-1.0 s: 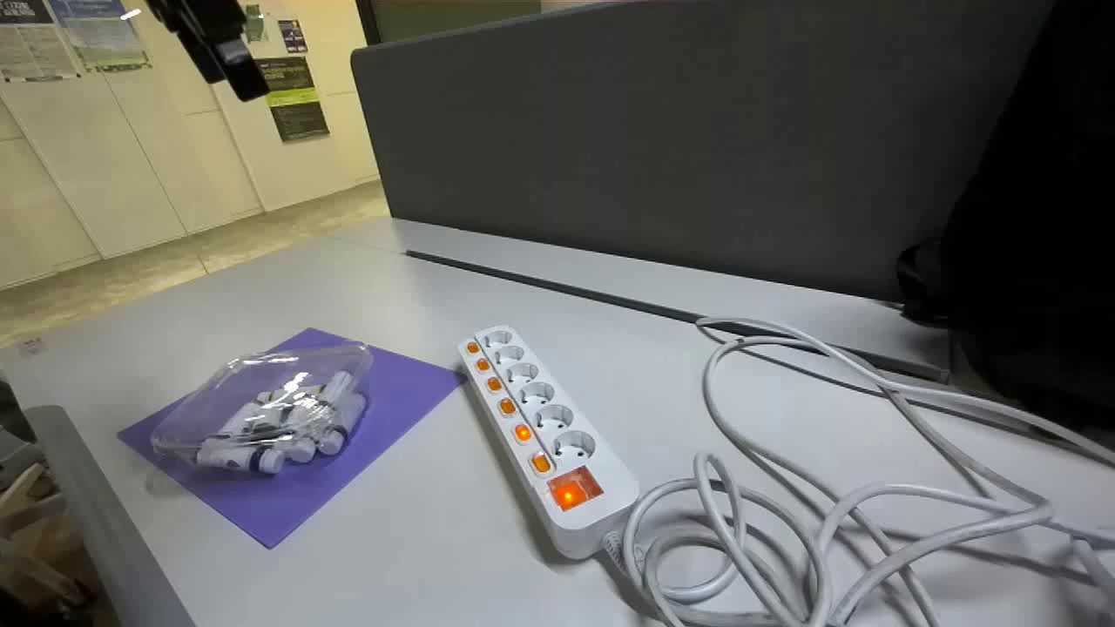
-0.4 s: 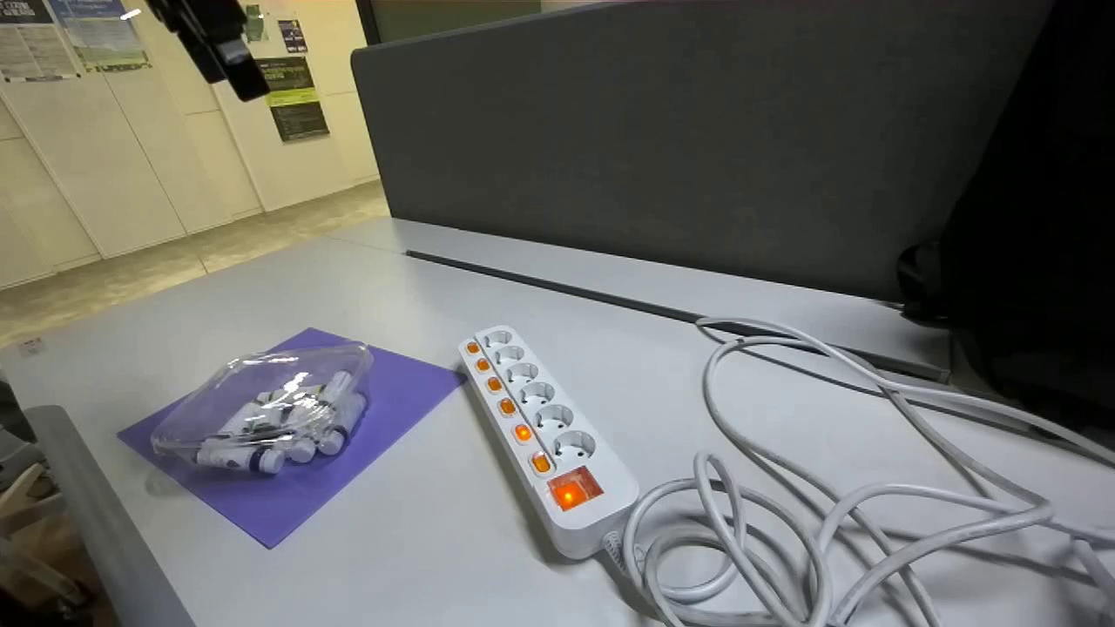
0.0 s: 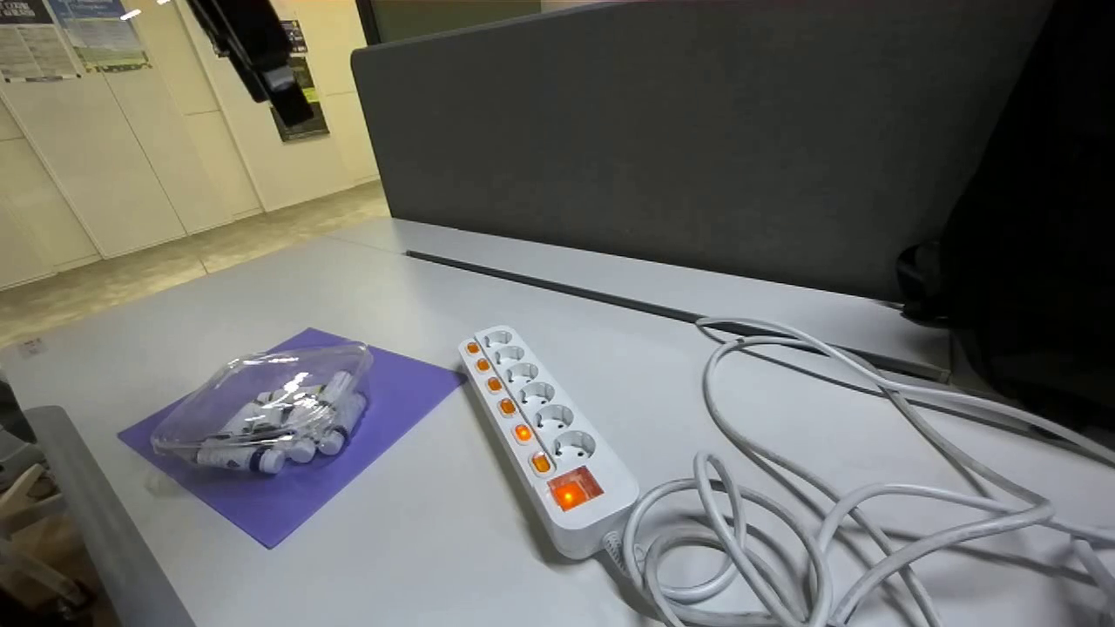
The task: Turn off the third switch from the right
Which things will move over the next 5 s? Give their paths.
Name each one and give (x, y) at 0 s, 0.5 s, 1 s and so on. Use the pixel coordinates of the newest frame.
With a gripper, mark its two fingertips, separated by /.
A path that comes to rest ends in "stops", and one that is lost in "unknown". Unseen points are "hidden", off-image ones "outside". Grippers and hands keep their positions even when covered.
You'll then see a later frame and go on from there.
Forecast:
gripper: (305, 119)/(274, 98) (418, 205)/(393, 167) (487, 285)/(452, 246) (520, 322)/(481, 283) (515, 351)/(479, 309) (507, 393)/(490, 367) (485, 409)/(485, 408) (488, 414)/(488, 414) (507, 426)/(507, 425) (512, 424)/(511, 423) (516, 436)/(516, 436)

